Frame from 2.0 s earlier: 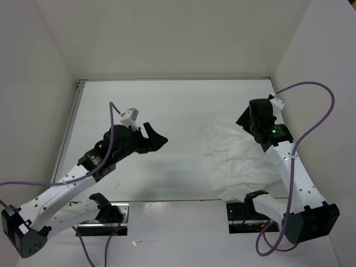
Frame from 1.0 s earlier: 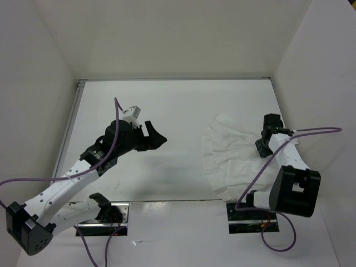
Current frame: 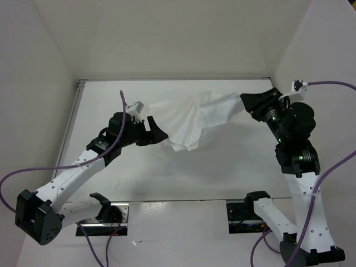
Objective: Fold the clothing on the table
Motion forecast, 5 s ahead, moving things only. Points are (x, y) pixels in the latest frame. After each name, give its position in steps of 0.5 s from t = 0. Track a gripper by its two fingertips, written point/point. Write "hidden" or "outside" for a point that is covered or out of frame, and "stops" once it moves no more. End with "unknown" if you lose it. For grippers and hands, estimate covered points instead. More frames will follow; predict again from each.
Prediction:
white pleated skirt: (195, 118) (195, 147) (195, 147) (195, 147) (195, 147) (196, 144) (201, 132) (202, 134) (183, 146) stops
robot's left gripper: (155, 137)/(167, 135) (167, 118)/(180, 118) (181, 106)/(193, 111) (192, 100)/(202, 107) (199, 109)/(204, 113) (204, 105)/(204, 105) (217, 99)/(217, 99) (197, 74)/(197, 74) (161, 115)/(165, 112) (163, 116)/(167, 113) (159, 117)/(163, 114)
robot's right gripper: (242, 94)/(245, 97) (245, 118)/(251, 125) (236, 127)/(242, 134) (235, 130)/(241, 137) (235, 133)/(242, 140) (236, 134)/(242, 141) (243, 126)/(250, 133) (253, 119)/(261, 127) (243, 119)/(251, 125) (213, 124)/(219, 127) (210, 125)/(213, 127)

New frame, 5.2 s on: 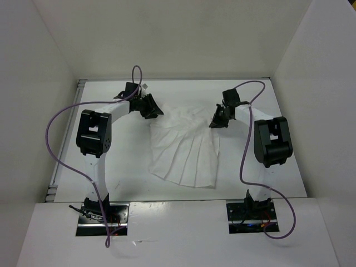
white pleated skirt: (184, 146) (219, 117) (193, 131) (178, 143) (184, 150) (190, 156) (190, 156) (189, 155) (186, 147) (182, 139) (182, 125)
robot's left gripper: (159, 116)/(163, 113) (147, 110)/(152, 107) (126, 105)/(132, 101) (119, 102)/(125, 98) (150, 121)/(157, 120) (182, 125)/(188, 133) (189, 127)/(194, 135) (192, 134)/(194, 138) (189, 117)/(189, 117) (167, 110)/(167, 110) (159, 56)/(159, 56)
robot's right gripper: (210, 126)/(210, 126) (202, 90)/(202, 90) (166, 120)/(166, 120) (204, 99)/(204, 99) (219, 123)/(219, 123) (218, 122)/(218, 122) (219, 122)/(219, 122) (219, 123)/(219, 123) (220, 123)/(220, 123) (222, 123)/(222, 123) (226, 86)/(226, 86)

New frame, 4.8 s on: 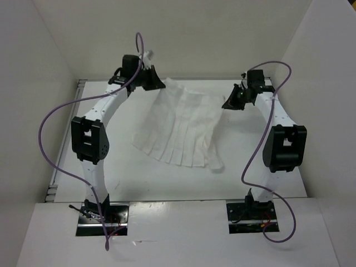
white pleated skirt: (180, 126) (185, 122) (190, 118) (181, 143) (181, 151) (181, 141) (182, 140) (184, 137) (185, 137) (186, 133) (189, 124)
robot's left gripper: (165, 86)/(165, 86) (155, 46)/(155, 46) (153, 95)/(153, 95) (143, 109)/(143, 109) (156, 109)/(156, 109) (160, 101)/(160, 101) (165, 104)/(165, 104) (174, 99)/(174, 99) (172, 101)/(172, 101) (171, 101)/(171, 101) (166, 94)/(166, 94)
robot's right gripper: (223, 107)/(223, 107) (234, 64)/(234, 64) (227, 109)/(227, 109) (227, 128)/(227, 128) (216, 120)/(216, 120) (218, 116)/(218, 116) (218, 117)/(218, 117) (216, 115)/(222, 118) (219, 113)/(224, 115) (222, 111)/(222, 111) (223, 95)/(223, 95)

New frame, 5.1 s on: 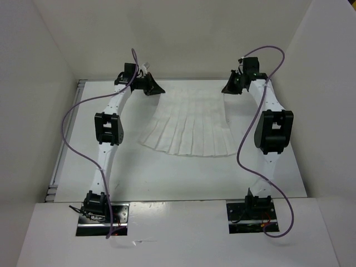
white pleated skirt: (190, 122) (186, 114) (190, 130) (188, 135) stops
robot's left gripper: (165, 92)/(165, 92) (163, 80)/(163, 80) (161, 113)/(161, 113) (157, 128)/(159, 126) (154, 128)/(159, 125) (162, 132)/(162, 132) (159, 143)/(160, 143) (159, 144)/(159, 144) (154, 142)/(157, 140) (151, 148)/(154, 146) (150, 149)/(153, 147)
robot's right gripper: (223, 92)/(223, 92) (225, 93)/(225, 93) (221, 114)/(221, 114) (217, 131)/(219, 132) (222, 121)/(226, 122) (221, 128)/(225, 130) (221, 131)/(226, 134) (222, 134)/(222, 134) (222, 131)/(223, 131) (221, 131)/(224, 132) (222, 128)/(224, 129)

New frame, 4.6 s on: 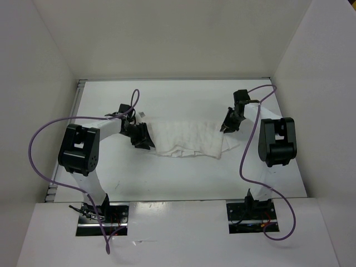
robot's left gripper: (150, 148)/(154, 146) (151, 148)/(151, 148) (152, 151)/(152, 151) (153, 151)/(153, 151) (153, 150)/(153, 150) (153, 151)/(153, 151) (153, 151)/(153, 151) (149, 146)/(153, 144) (155, 123)/(160, 121) (158, 127)/(162, 125) (159, 130)/(163, 128)
robot's right gripper: (221, 130)/(224, 132) (222, 128)/(224, 129) (222, 127)/(224, 128) (222, 127)/(225, 128) (222, 130)/(225, 131) (224, 128)/(224, 128) (224, 115)/(224, 115) (223, 111)/(234, 117) (221, 124)/(234, 129) (220, 126)/(228, 129) (212, 146)/(212, 146)

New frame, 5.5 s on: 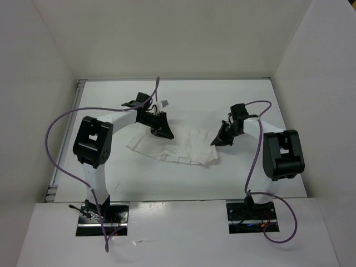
white pleated skirt: (175, 145) (175, 145) (174, 144) (174, 144) (173, 144) (171, 144) (168, 144) (167, 144) (167, 144) (171, 142) (171, 142)
robot's left gripper: (172, 138)/(174, 137) (174, 150)/(175, 149) (176, 142)/(180, 141) (179, 135)/(179, 135) (181, 133)/(181, 133) (185, 135)/(185, 135) (174, 128)/(178, 127) (133, 128)/(133, 128) (141, 141)/(141, 141) (155, 145)/(155, 145) (155, 143)/(155, 143)
robot's right gripper: (212, 145)/(212, 145) (211, 146)/(211, 146) (210, 146)/(210, 146) (210, 146)/(210, 146) (210, 144)/(210, 144) (193, 129)/(193, 129) (188, 134)/(188, 134) (187, 132)/(187, 132) (186, 131)/(186, 131) (173, 131)/(173, 131) (165, 135)/(165, 135)

